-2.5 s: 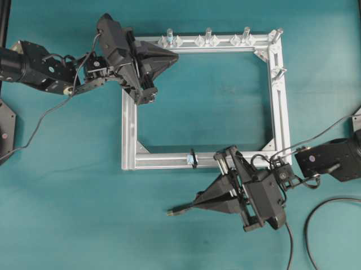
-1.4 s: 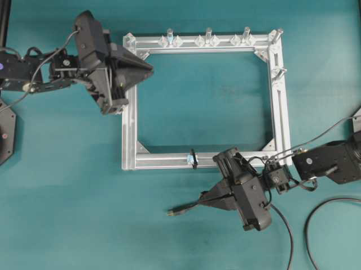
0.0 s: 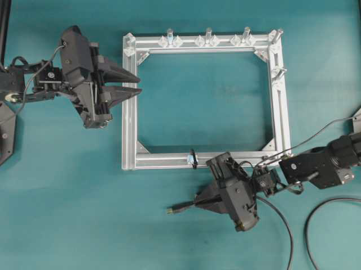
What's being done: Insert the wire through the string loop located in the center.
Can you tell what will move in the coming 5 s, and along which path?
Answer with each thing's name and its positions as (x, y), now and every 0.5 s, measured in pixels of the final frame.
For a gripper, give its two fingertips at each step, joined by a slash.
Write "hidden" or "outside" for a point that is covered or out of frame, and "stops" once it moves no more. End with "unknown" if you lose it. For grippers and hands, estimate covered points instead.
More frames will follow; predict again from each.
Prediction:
black wire with USB plug: (258, 199) (258, 199) (262, 200) (267, 201) (280, 199) (293, 189) (293, 179) (293, 179) (293, 179) (287, 179) (276, 179)
robot's left gripper: (137, 77)/(141, 94) (138, 80)/(141, 97) (139, 87)/(141, 104) (139, 91)/(141, 109) (140, 96)/(141, 114) (139, 98)/(141, 116) (139, 100)/(141, 118) (139, 104)/(140, 122) stops
robot's right gripper: (199, 212)/(196, 205) (201, 211)/(199, 205) (200, 214)/(198, 208) (212, 211)/(210, 205) (229, 204)/(227, 198) (248, 182)/(247, 177) (246, 165)/(245, 160) (246, 166)/(245, 160) (246, 165)/(245, 160) (239, 164)/(238, 158) (220, 166)/(219, 160)

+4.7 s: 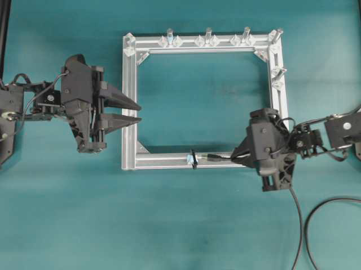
black wire with USB plug: (284, 179) (271, 179) (258, 179) stops
robot's left gripper: (139, 106)/(139, 123) (138, 106)/(139, 123) (137, 106)/(138, 124) (137, 106)/(138, 124) (141, 113)/(141, 132) (162, 123)/(162, 141) (174, 133)/(173, 152) (174, 133)/(172, 164) (176, 141)/(173, 176) (181, 144)/(179, 179) (180, 155)/(180, 166)
robot's right gripper: (231, 165)/(231, 159) (210, 165)/(210, 159) (200, 165)/(199, 160) stops

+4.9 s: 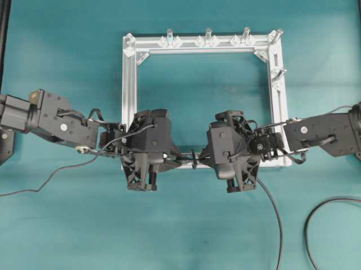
black wire with USB plug: (257, 179) (257, 179) (256, 179) (253, 180) (251, 180) (242, 181) (223, 179) (210, 178) (202, 174) (201, 172) (199, 171)
robot's left gripper: (180, 154)/(180, 167) (180, 155)/(179, 166) (180, 155)/(179, 166) (176, 155)/(176, 165) (176, 155)/(176, 164) (168, 154)/(167, 164) (142, 151)/(141, 160) (121, 148)/(120, 157) (102, 146)/(101, 155) (94, 146)/(94, 155) (95, 149)/(94, 157)
robot's right gripper: (199, 165)/(199, 159) (198, 165)/(197, 159) (197, 165)/(197, 159) (195, 165)/(194, 160) (196, 176)/(194, 147) (206, 172)/(204, 142) (221, 169)/(220, 139) stops

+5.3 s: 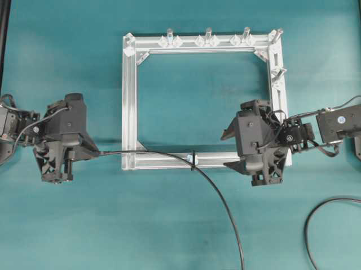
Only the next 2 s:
black wire with USB plug: (198, 169) (201, 168) (204, 166) stops
robot's left gripper: (96, 149)/(95, 158) (97, 142)/(96, 165) (99, 140)/(98, 163) (91, 133)/(88, 157) (87, 130)/(84, 155)
robot's right gripper: (223, 169)/(221, 140) (223, 169)/(221, 139) (222, 169)/(221, 139) (230, 166)/(227, 135) (255, 167)/(249, 136)

